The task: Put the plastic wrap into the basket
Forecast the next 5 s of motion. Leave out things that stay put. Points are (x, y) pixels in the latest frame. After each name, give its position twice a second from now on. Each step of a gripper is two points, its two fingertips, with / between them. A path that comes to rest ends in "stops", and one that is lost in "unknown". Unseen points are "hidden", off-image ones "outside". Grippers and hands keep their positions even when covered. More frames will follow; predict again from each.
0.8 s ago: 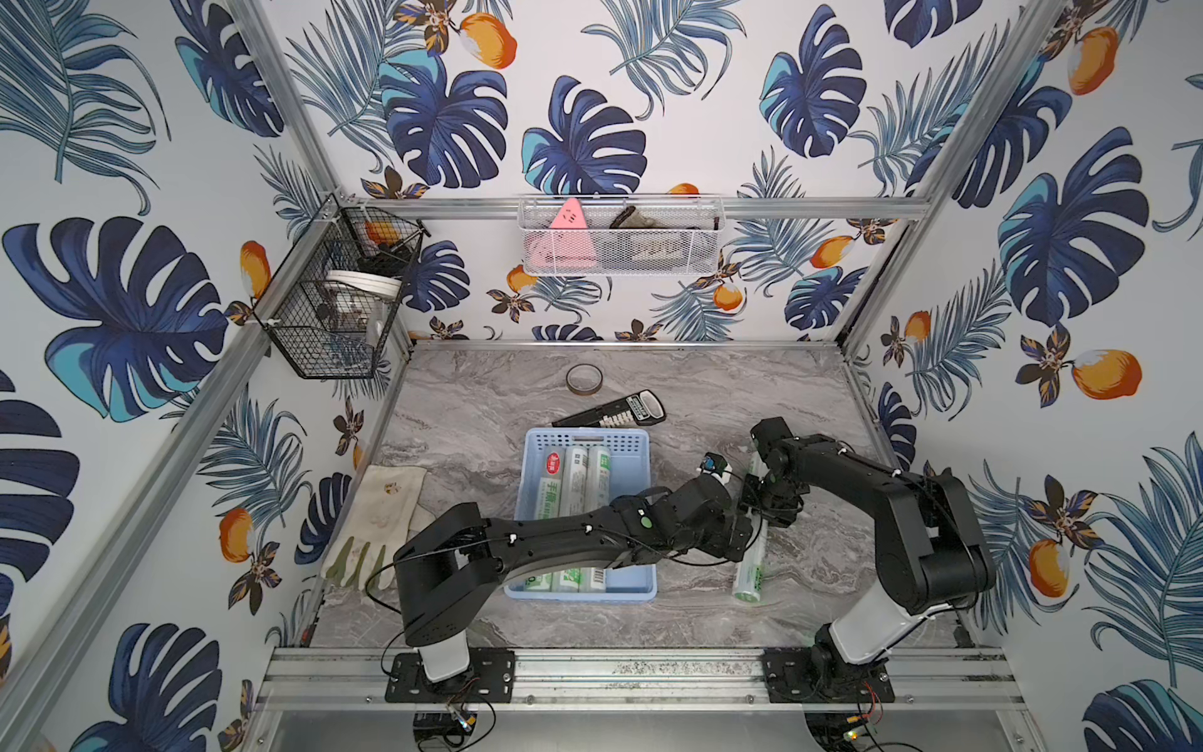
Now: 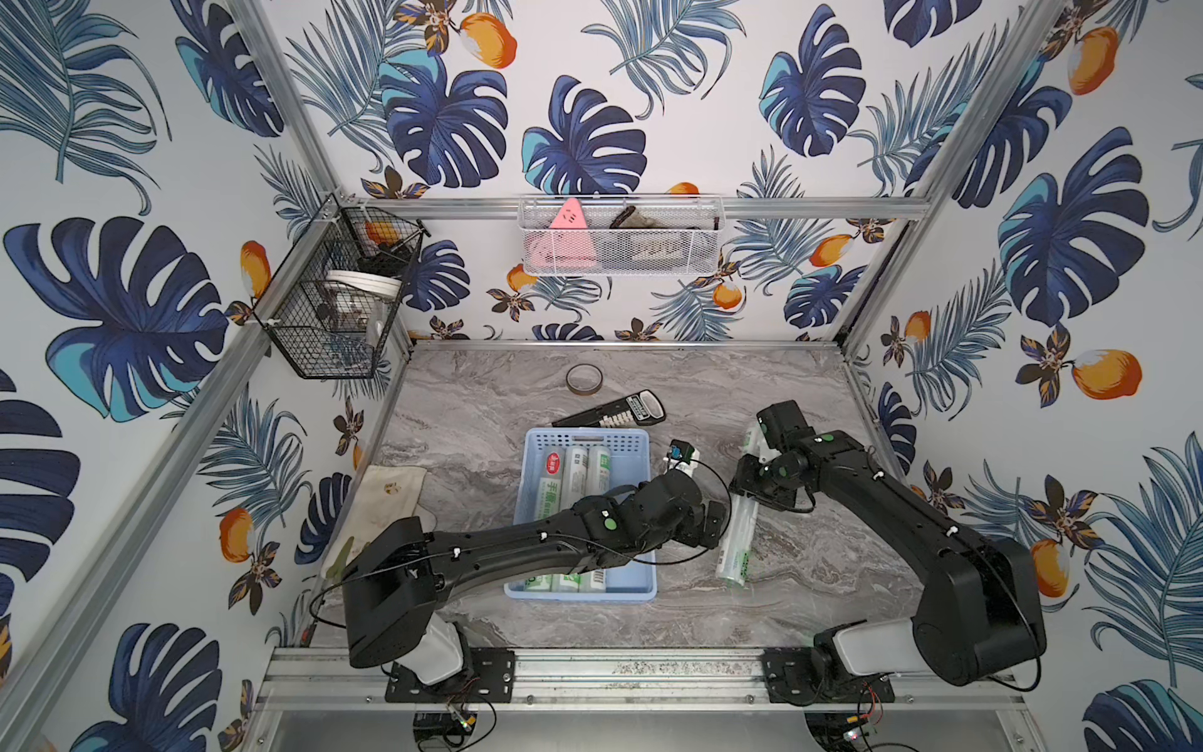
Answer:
white and green plastic wrap roll: (744, 500) (714, 494) (684, 487) (656, 490) (633, 501) (627, 512) stops
robot's left gripper: (674, 496)/(724, 512) (649, 487)/(700, 498) (611, 475)/(661, 480) (568, 467)/(616, 465) (552, 472)/(598, 467) (552, 475)/(598, 468) (552, 475)/(598, 469) (552, 477)/(598, 471) (552, 478)/(598, 472) (551, 476)/(597, 470) (536, 470)/(584, 463)
robot's right gripper: (730, 489)/(753, 498) (700, 481)/(723, 489) (669, 473)/(692, 478) (640, 472)/(663, 476) (614, 488)/(638, 490) (609, 500)/(632, 502) (612, 505)/(636, 508) (611, 509)/(635, 512) (610, 511)/(635, 513) (607, 505)/(633, 507) (626, 476)/(657, 478)

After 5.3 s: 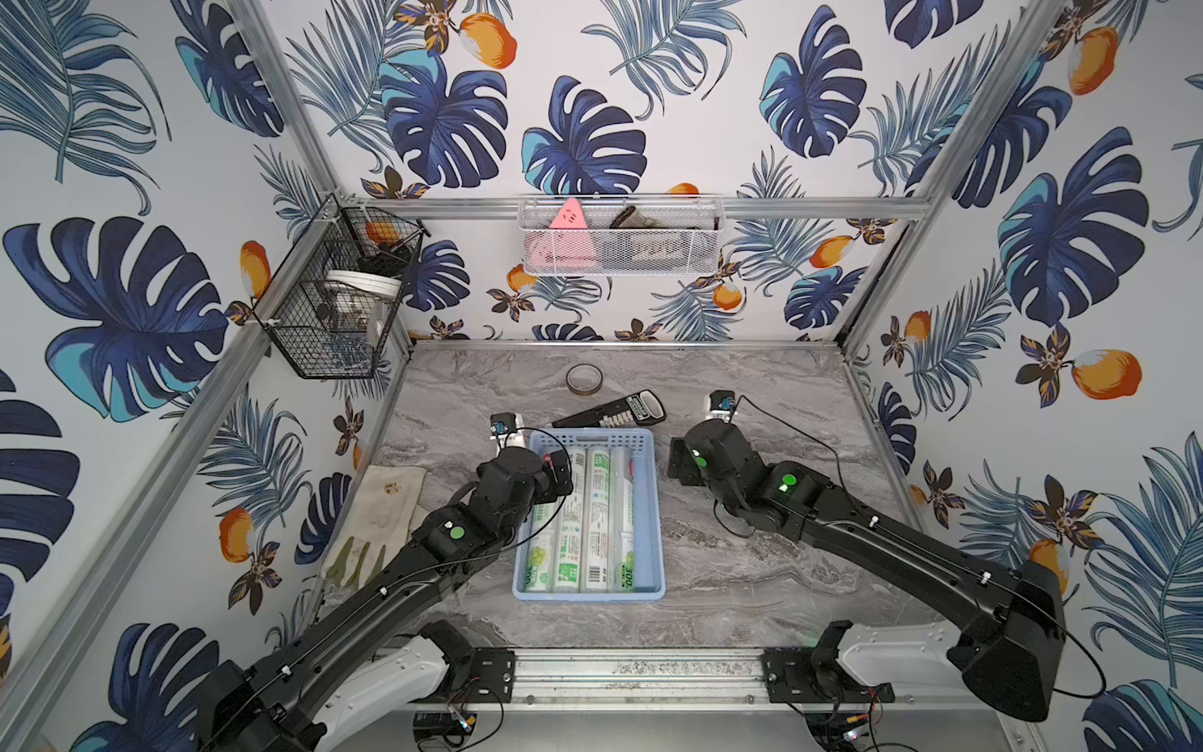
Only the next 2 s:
robot's left gripper: (514, 460)/(565, 453) (455, 448)/(508, 438) (450, 449)/(499, 445) (454, 445)/(503, 441) (461, 451)/(508, 446)
robot's right gripper: (673, 444)/(717, 446) (765, 442)/(813, 451) (762, 453)/(809, 460) (753, 456)/(799, 459) (763, 444)/(809, 452)

